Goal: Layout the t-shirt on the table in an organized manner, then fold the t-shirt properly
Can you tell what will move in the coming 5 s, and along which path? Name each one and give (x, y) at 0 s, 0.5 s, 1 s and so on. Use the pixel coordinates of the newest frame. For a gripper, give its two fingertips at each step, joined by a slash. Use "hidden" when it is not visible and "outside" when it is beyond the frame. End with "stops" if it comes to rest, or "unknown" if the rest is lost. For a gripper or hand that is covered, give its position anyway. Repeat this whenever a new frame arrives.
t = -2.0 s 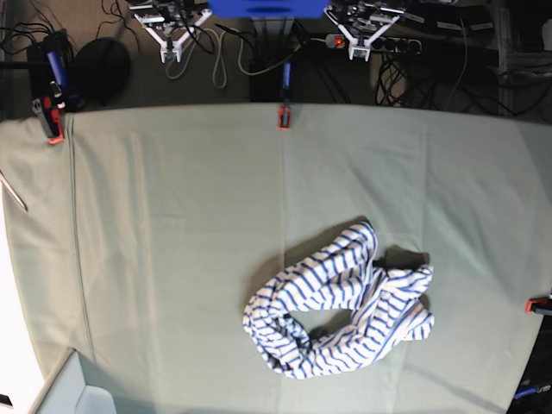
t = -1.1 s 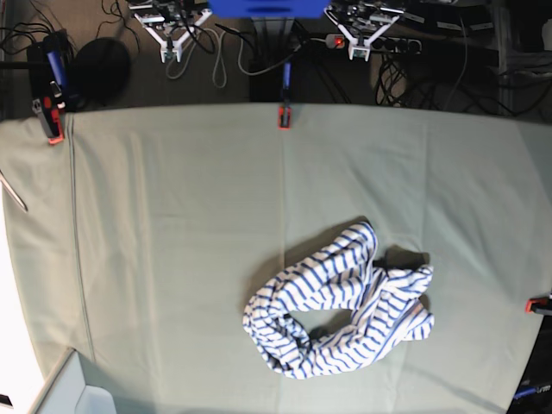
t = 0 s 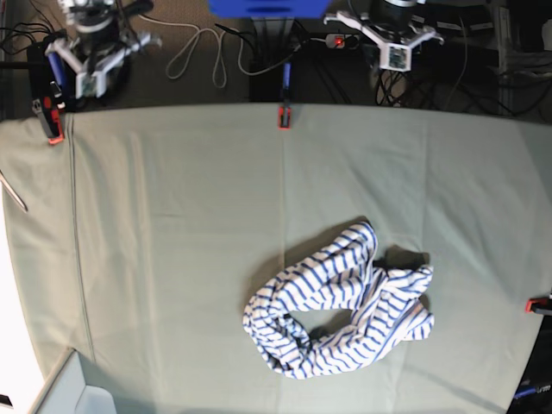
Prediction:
blue and white striped t-shirt: (339, 310) (339, 310) (339, 310) (339, 310) (339, 312) (358, 276) (381, 227) stops
robot's left gripper: (372, 69)/(372, 69) (417, 155)/(394, 154) (401, 238)/(362, 239) (367, 233)/(332, 236) (361, 228)/(354, 228) (400, 167)/(398, 167) (504, 114)/(499, 119) (526, 175)/(507, 193) (458, 230)/(441, 249) (431, 254)/(415, 268) (451, 317)/(449, 319)
robot's right gripper: (114, 80)/(113, 80) (115, 166)/(105, 166) (145, 174)/(117, 177) (140, 163)/(112, 165) (140, 162)/(113, 165) (140, 163)/(113, 166) (142, 171)/(115, 173) (141, 169)/(113, 172) (140, 170)/(113, 173) (140, 168)/(113, 171) (139, 177)/(112, 179)

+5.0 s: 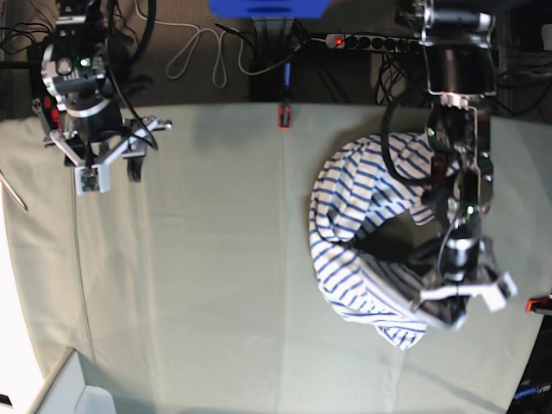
blue and white striped t-shirt: (381, 229) (381, 248) (355, 266) (341, 266) (335, 267) (330, 268) stops
robot's left gripper: (451, 317)/(449, 319) outside outside outside outside outside (338, 374)/(306, 377) (421, 183)/(393, 187) (424, 111)/(397, 114) (455, 113)/(430, 119) (448, 117)/(424, 124)
robot's right gripper: (139, 177)/(112, 179) (139, 179)/(112, 182) (116, 170)/(90, 170) (119, 163)/(93, 164) (120, 162)/(93, 163) (126, 160)/(100, 160) (138, 165)/(112, 166) (154, 174)/(127, 176) stops

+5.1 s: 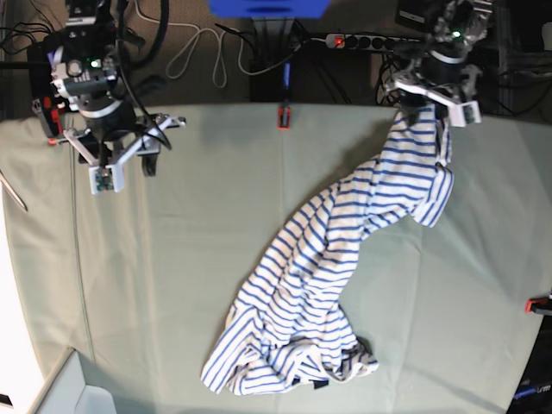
blue and white striped t-shirt: (328, 268) (326, 272) (337, 279) (350, 284) (354, 284) (354, 284) (354, 284) (354, 284) (355, 284) (357, 287) (377, 270)
robot's left gripper: (436, 116)/(411, 122) (422, 117)/(421, 117) (523, 272)/(521, 272) (524, 367)/(523, 368) (499, 394)/(493, 403) (488, 328)/(467, 347) (480, 171)/(465, 192) (448, 181)/(430, 199) (442, 185)/(434, 194) (469, 193)/(468, 194) (513, 133)/(513, 134)
robot's right gripper: (153, 171)/(126, 173) (150, 173)/(123, 176) (150, 174)/(123, 177) (151, 172)/(124, 174) (152, 166)/(125, 169) (153, 168)/(126, 171) (151, 176)/(124, 178) (150, 175)/(123, 177) (147, 175)/(120, 178) (148, 175)/(121, 178) (149, 182)/(122, 185)

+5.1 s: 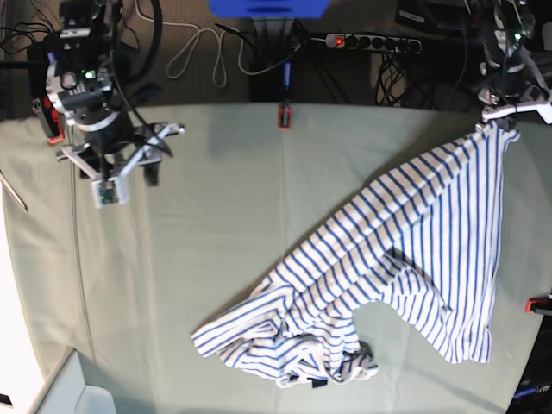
blue and white striped t-shirt: (381, 267) (381, 267) (380, 267) (379, 267) (379, 267) (380, 266) (380, 265) (380, 265) (404, 247) (416, 238) (422, 234)
robot's left gripper: (508, 126)/(507, 127) (511, 168)/(510, 169) (496, 131)/(485, 148) (498, 99)/(483, 128) (491, 115)/(481, 137) (491, 123)/(484, 139) (489, 122)/(482, 138) (485, 124)/(485, 125) outside outside outside
robot's right gripper: (156, 181)/(129, 186) (159, 178)/(132, 183) (159, 177)/(132, 183) (161, 178)/(134, 183) (159, 173)/(132, 178) (159, 173)/(132, 179) (157, 175)/(130, 181) (154, 182)/(127, 188) (170, 222)/(143, 228) (246, 248)/(213, 260) (256, 230)/(227, 240)

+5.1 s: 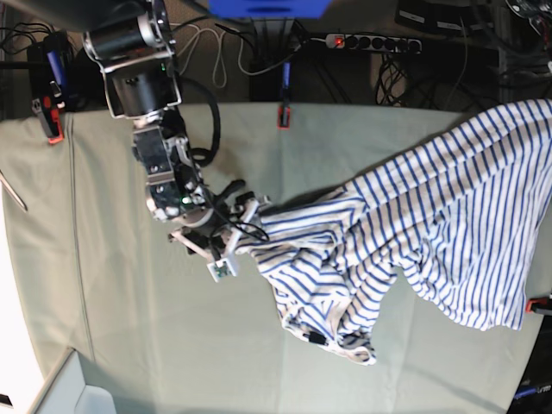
blue and white striped t-shirt: (423, 233) (385, 228) (347, 223) (339, 248) (349, 294) (360, 340) (355, 349) (340, 336) (334, 331) (330, 325) (321, 305)
robot's left gripper: outside outside outside outside outside outside outside outside outside (542, 412)/(541, 412) outside/(544, 405)
robot's right gripper: (257, 231)/(228, 241) (218, 234)/(216, 235) (100, 204)/(97, 205) (40, 182)/(38, 182) (54, 255)/(51, 255) outside outside outside outside outside outside

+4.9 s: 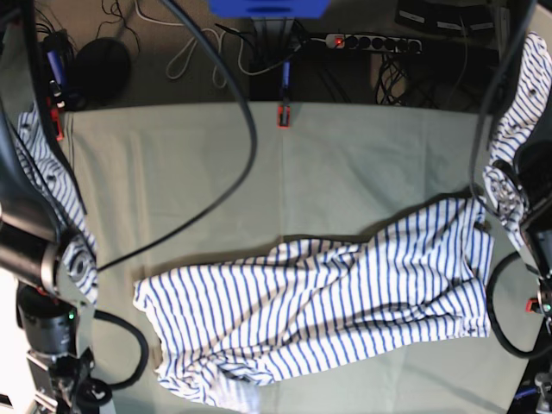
blue and white striped t-shirt: (321, 305) (321, 305) (321, 305) (322, 304) (326, 302) (331, 299) (334, 296) (336, 292) (337, 293) (327, 285) (316, 278)
robot's left gripper: outside/(550, 412) (525, 283)/(514, 304) (511, 184)/(499, 202) (492, 188)/(479, 205) (482, 202)/(480, 205) (495, 207)/(494, 207) (529, 152)/(529, 153) outside outside outside outside
robot's right gripper: outside (162, 378)/(141, 371) (159, 324)/(135, 323) (168, 299)/(142, 300) (162, 280)/(135, 283) (161, 279)/(133, 282) (164, 281)/(137, 283) (164, 277)/(141, 276) (185, 261)/(163, 259) (163, 298)/(161, 298) (114, 291)/(110, 292)

